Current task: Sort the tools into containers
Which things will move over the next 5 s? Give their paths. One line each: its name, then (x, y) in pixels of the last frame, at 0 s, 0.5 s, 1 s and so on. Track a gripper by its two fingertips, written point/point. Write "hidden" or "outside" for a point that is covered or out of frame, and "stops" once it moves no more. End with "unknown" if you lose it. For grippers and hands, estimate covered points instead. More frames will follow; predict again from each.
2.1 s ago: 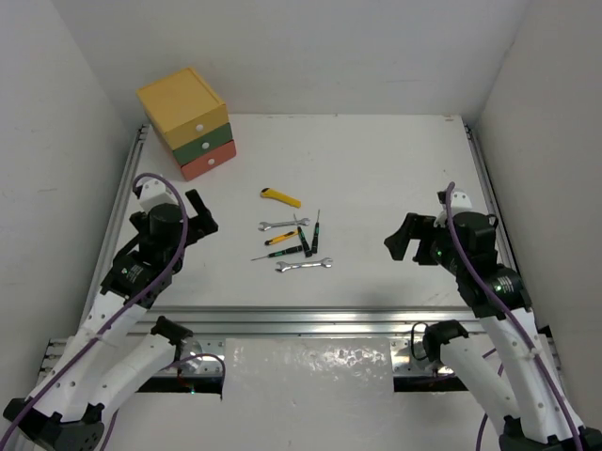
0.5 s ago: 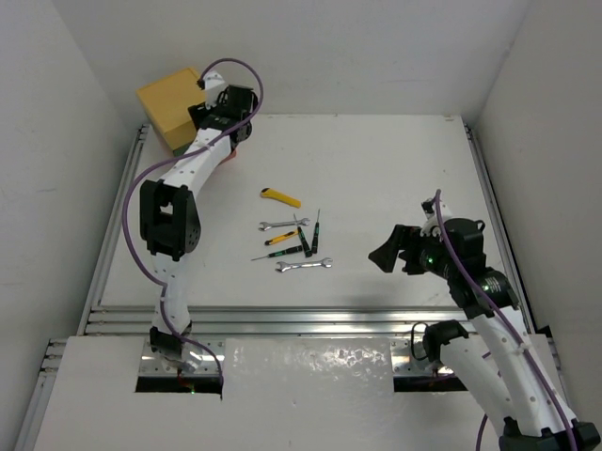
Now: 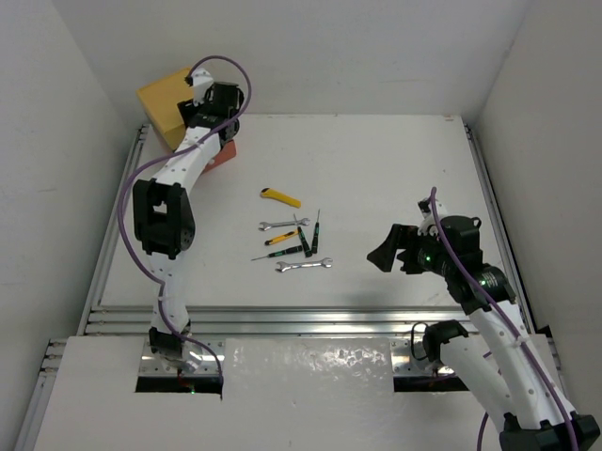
yellow drawer: (187, 112) (187, 112) (187, 112) (187, 112) (194, 124) (202, 136) stops
large yellow utility knife: (280, 197) (280, 197) (280, 197) (280, 197) (280, 197) (280, 197) (280, 197) (280, 197) (283, 200) (287, 204) (280, 182)
robot's left gripper: (190, 127)/(207, 119) (191, 126)/(205, 120) (195, 131)/(207, 125) (198, 129)/(201, 128) (200, 137)/(204, 135) (215, 158)/(219, 156) (208, 164)/(238, 149) (188, 180)/(220, 163) (189, 220)/(223, 210) (199, 216)/(232, 207) (231, 199)/(255, 187)
robot's right gripper: (368, 255)/(394, 255) (368, 255)/(394, 256) (368, 255)/(394, 256) (368, 255)/(394, 255) (368, 255)/(394, 255) (367, 257)/(392, 256) (349, 257)/(373, 259) (304, 224)/(315, 219) (279, 202)/(289, 193) (289, 205)/(290, 204) (288, 194)/(289, 192)

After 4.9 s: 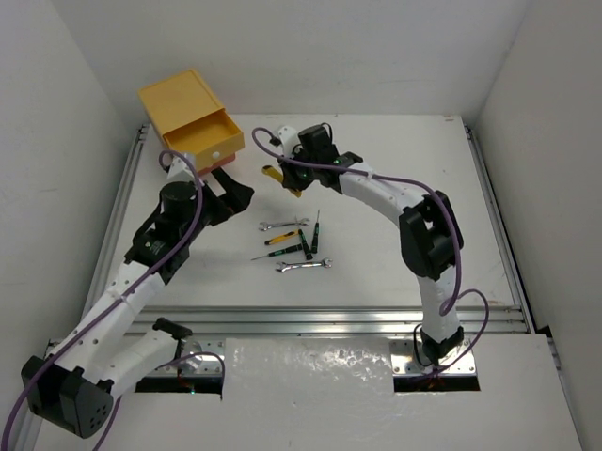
large yellow utility knife: (281, 180) (275, 186) (270, 188) (268, 190) (269, 193) (264, 200) (211, 126) (204, 129) (215, 138) stops
robot's left gripper: (225, 202)/(251, 189) (251, 200)/(272, 187) (256, 201)/(274, 189) (250, 204)/(269, 191) (244, 202)/(264, 189) (263, 192)/(269, 188) (210, 113)/(212, 111) (188, 118)/(192, 112) (175, 118)/(194, 91) (141, 152)/(167, 125) (158, 193)/(188, 175)
robot's right gripper: (285, 182)/(287, 181) (281, 191)/(283, 190) (274, 193)/(275, 192) (272, 194)/(273, 193) (273, 196)/(275, 195) (267, 204)/(268, 203) (291, 199)/(317, 188) (314, 214)/(342, 204) (296, 217)/(321, 206) (282, 223)/(293, 208) (278, 247)/(282, 235)

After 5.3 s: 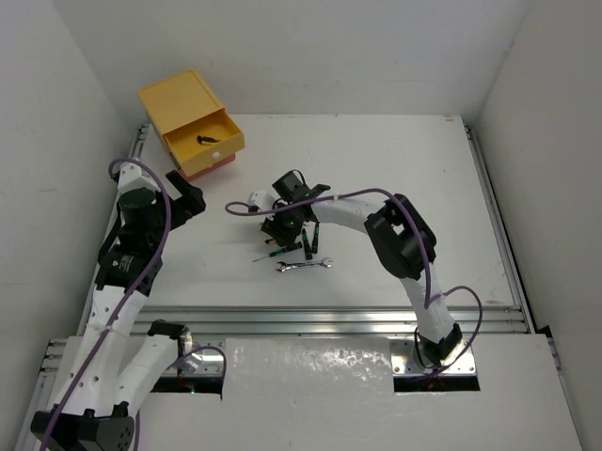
yellow drawer: (202, 137) (202, 137) (202, 137) (202, 137) (202, 137) (202, 137) (202, 137) (202, 137) (202, 137) (200, 133) (195, 126)
small yellow and black utility knife: (282, 238) (283, 237) (283, 235) (279, 228) (266, 224) (263, 221) (228, 165) (200, 136) (191, 150) hidden hidden
robot's left gripper: (167, 205)/(198, 189) (173, 206)/(204, 192) (181, 210)/(210, 197) (209, 219)/(231, 206) (246, 210)/(259, 202) (259, 203)/(260, 203) (204, 135)/(205, 134) (189, 130)/(196, 110) (208, 100)/(208, 100) (223, 159)/(223, 159) (213, 138)/(213, 138)
robot's right gripper: (279, 244)/(284, 231) (278, 241)/(281, 233) (277, 237)/(277, 236) (274, 219)/(275, 218) (260, 219)/(260, 218) (256, 218)/(256, 217) (262, 215)/(283, 190) (281, 226)/(304, 201) (286, 234)/(308, 210) (292, 233)/(316, 211) (290, 236)/(314, 214)

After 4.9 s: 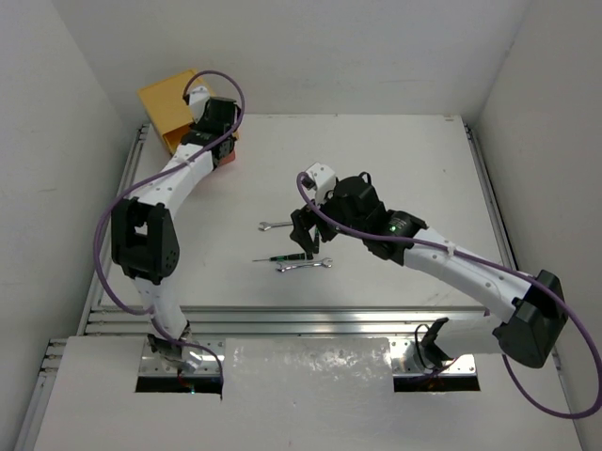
yellow drawer: (197, 128) (192, 120) (188, 115) stops
green drawer: (196, 134) (196, 134) (196, 134) (196, 134) (196, 134) (196, 134) (196, 134) (201, 146) (205, 156) stops
robot's left gripper: (214, 138)/(214, 138) (208, 135)/(208, 135) (206, 126)/(206, 126) (209, 143)/(217, 140) (199, 150)/(214, 143) (197, 150)/(211, 144) (200, 148)/(203, 147) (208, 159)/(211, 157) (209, 178)/(232, 164) (197, 162)/(224, 140) (190, 201)/(219, 183)
robot's right gripper: (291, 235)/(315, 213) (289, 240)/(312, 218) (289, 240)/(312, 217) (290, 241)/(312, 218) (289, 240)/(312, 218) (290, 239)/(313, 217) (290, 241)/(312, 219) (290, 241)/(312, 218) (291, 239)/(314, 219) (302, 224)/(316, 220) (303, 234)/(309, 231)

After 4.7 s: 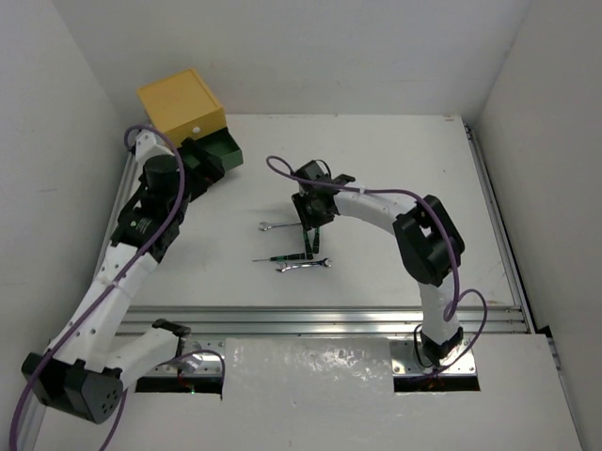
black and green screwdriver: (306, 241) (305, 241) (294, 229) (277, 217) (267, 203) (227, 166) (209, 151) (232, 190) (239, 228) (235, 247) (233, 259)
robot's left gripper: (191, 179)/(218, 159) (193, 210)/(223, 194) (225, 222)/(249, 210) (261, 206)/(271, 200) (270, 199)/(270, 199) (200, 137)/(200, 136) (188, 142)/(188, 141) (186, 133)/(186, 133) (208, 144)/(229, 124) (217, 230)/(236, 207) (214, 264)/(231, 239)
robot's right gripper: (305, 229)/(314, 226) (302, 238)/(306, 236) (297, 236)/(298, 236) (271, 211)/(271, 210) (262, 220)/(273, 210) (307, 213)/(331, 209) (314, 222)/(339, 217) (311, 232)/(336, 229) (311, 232)/(336, 230) (316, 237)/(342, 233) (315, 248)/(340, 244)

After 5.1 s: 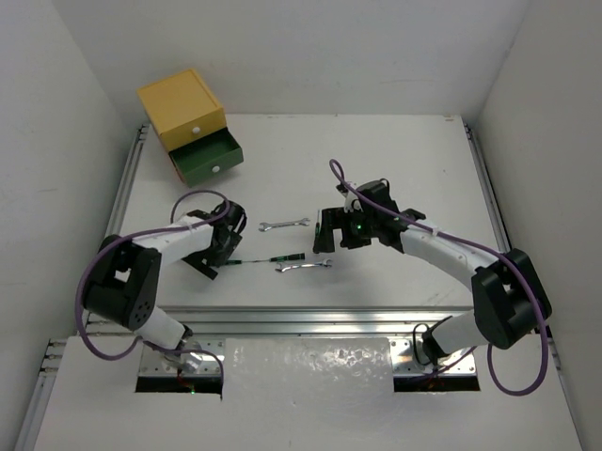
black and green screwdriver: (232, 262) (234, 259) (235, 225) (210, 168) (204, 151) (202, 156) (196, 166) hidden hidden hidden hidden
black and green screwdriver: (317, 234) (317, 234) (317, 234) (317, 234) (317, 234) (317, 234) (317, 234) (316, 234) (307, 225) (302, 222) (298, 207)
robot's left gripper: (214, 272)/(229, 250) (221, 258)/(222, 256) (224, 202)/(225, 199) (195, 152)/(196, 149) (191, 145)/(191, 143) (191, 156)/(193, 128) (187, 123)/(197, 92) (199, 178)/(219, 157) (285, 223)/(301, 219) (311, 217)/(312, 217) (275, 148)/(277, 147)
robot's right gripper: (315, 248)/(339, 245) (314, 250)/(338, 246) (316, 248)/(339, 243) (318, 250)/(342, 244) (319, 250)/(342, 244) (318, 251)/(341, 245) (312, 228)/(328, 226) (318, 239)/(320, 238) (312, 233)/(313, 233) (304, 237)/(305, 235) (308, 235)/(332, 221)

